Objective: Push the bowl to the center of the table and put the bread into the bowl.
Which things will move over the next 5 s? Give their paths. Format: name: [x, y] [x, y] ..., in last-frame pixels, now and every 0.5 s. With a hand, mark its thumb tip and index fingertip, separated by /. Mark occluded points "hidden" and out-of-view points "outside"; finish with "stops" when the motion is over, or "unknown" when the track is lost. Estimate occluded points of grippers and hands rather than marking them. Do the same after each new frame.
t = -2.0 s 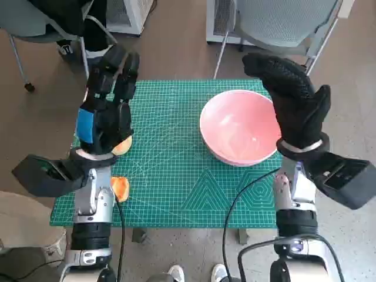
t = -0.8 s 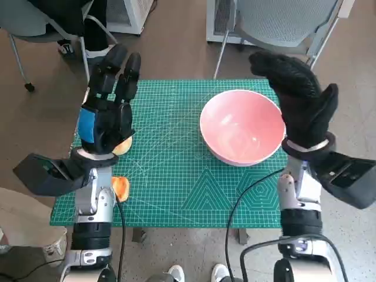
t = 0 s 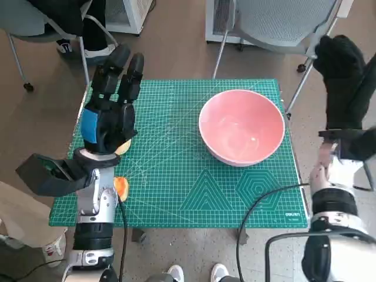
pink bowl: [242, 127] [242, 127] [242, 127] [242, 127] [242, 127] [240, 128] [236, 128] [234, 128] stops
left robot hand: [136, 133]/[125, 47] [135, 132]/[122, 46] [134, 132]/[120, 45] [134, 132]/[120, 46] [134, 134]/[121, 49] [134, 135]/[123, 51] [132, 135]/[122, 51] [130, 135]/[119, 50] [127, 134]/[115, 49] [124, 134]/[112, 47] [124, 135]/[112, 49]
right robot hand: [375, 56]/[337, 38] [370, 65]/[336, 62] [355, 77]/[324, 76] [344, 82]/[314, 81] [330, 83]/[302, 82] [317, 81]/[290, 81] [307, 78]/[279, 78] [297, 76]/[269, 76] [285, 75]/[257, 75] [274, 73]/[246, 73] [279, 67]/[250, 68]

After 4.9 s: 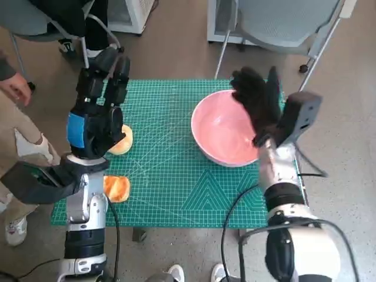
pink bowl: [233, 128] [233, 128] [233, 128] [233, 128] [228, 128] [210, 132] [199, 135] [197, 136] stops
left robot hand: [124, 135]/[112, 49] [123, 137]/[112, 51] [120, 137]/[109, 51] [115, 137]/[102, 50] [113, 139]/[97, 51] [111, 141]/[94, 51] [111, 141]/[93, 51] [110, 141]/[92, 51] [110, 142]/[91, 52] [109, 146]/[90, 57] [107, 150]/[88, 59]
right robot hand: [274, 68]/[246, 69] [298, 64]/[270, 66] [312, 68]/[285, 71] [310, 79]/[284, 81] [305, 84]/[279, 86] [289, 88]/[264, 91] [275, 91]/[251, 94] [268, 91]/[245, 94] [270, 85]/[245, 86] [294, 59]/[258, 52] [303, 64]/[245, 47]

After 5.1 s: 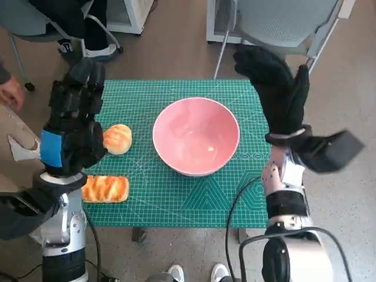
long ridged bread: [104, 189] [104, 189] [104, 189] [104, 189] [104, 189] [104, 189] [104, 189] [106, 185] [107, 180] [109, 176] [112, 175]
left robot hand: [106, 151]/[87, 60] [110, 153]/[92, 61] [113, 158]/[108, 87] [100, 191]/[102, 126] [98, 203]/[119, 155] [101, 209]/[122, 159] [104, 207]/[117, 160] [104, 202]/[115, 157] [103, 196]/[113, 153] [103, 190]/[111, 151] [103, 187]/[113, 157]
right robot hand: [304, 67]/[241, 48] [296, 86]/[228, 68] [301, 86]/[230, 66] [303, 87]/[232, 65] [297, 92]/[229, 72] [298, 91]/[230, 71] [303, 92]/[233, 72] stops

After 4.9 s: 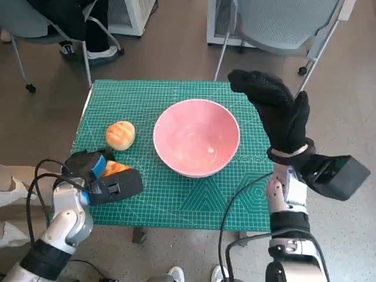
long ridged bread: [111, 173] [114, 183] [120, 183] [134, 150] [147, 116] [191, 112] [205, 115] [204, 136] [193, 152] [200, 143] [200, 143]
left robot hand: [102, 186]/[112, 156] [105, 194]/[116, 164] [109, 195]/[122, 164] [118, 164]/[137, 127] [126, 133]/[152, 91] [169, 123]/[196, 90] [186, 124]/[211, 96] [189, 127]/[216, 98] [186, 134]/[210, 86] [169, 133]/[193, 76] [134, 134]/[152, 73]
right robot hand: [303, 93]/[232, 74] [302, 92]/[231, 74] [298, 92]/[229, 75] [297, 90]/[228, 74] [296, 88]/[227, 72] [297, 89]/[227, 73] [303, 90]/[231, 72] [306, 93]/[235, 75] stops

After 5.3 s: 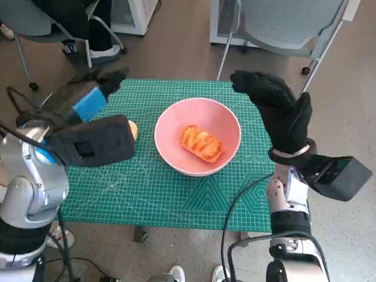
round bread bun: [120, 135] [120, 135] [120, 135] [120, 135] [120, 135] [120, 135] [120, 135] [120, 135] [120, 136] [118, 142] [117, 150]
left robot hand: [113, 134]/[127, 71] [109, 140]/[119, 81] [108, 144]/[116, 90] [111, 145]/[118, 96] [114, 141]/[123, 100] [118, 142]/[128, 104] [118, 148]/[128, 110] [119, 151]/[128, 115] [121, 153]/[128, 118] [123, 150]/[129, 117] [122, 146]/[128, 114]
right robot hand: [305, 95]/[234, 75] [303, 95]/[232, 76] [303, 95]/[232, 77] [304, 93]/[233, 76] [305, 92]/[234, 74] [306, 92]/[234, 74] [309, 91]/[236, 73] [313, 93]/[240, 73] [316, 94]/[242, 74] [320, 94]/[245, 74] [320, 94]/[245, 74]

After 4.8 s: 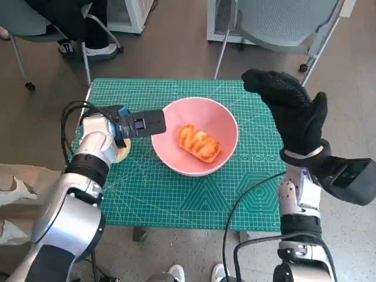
round bread bun: [117, 149] [116, 152] [115, 153] [114, 153] [110, 146] [112, 154] [112, 155] [111, 155] [110, 155] [110, 155] [107, 149]
left robot hand: [123, 146]/[128, 115] [121, 146]/[128, 114] [118, 145]/[125, 112] [117, 143]/[123, 112] [117, 152]/[118, 122] [120, 156]/[117, 127] [120, 162]/[116, 130] [120, 162]/[116, 131] [121, 163]/[116, 133] [121, 165]/[117, 135] [116, 156]/[116, 127]
right robot hand: [321, 94]/[246, 74] [319, 94]/[245, 75] [317, 92]/[243, 74] [316, 91]/[242, 73] [314, 90]/[240, 72] [312, 90]/[237, 72] [309, 89]/[235, 72] [306, 88]/[232, 73] [305, 87]/[232, 73] stops

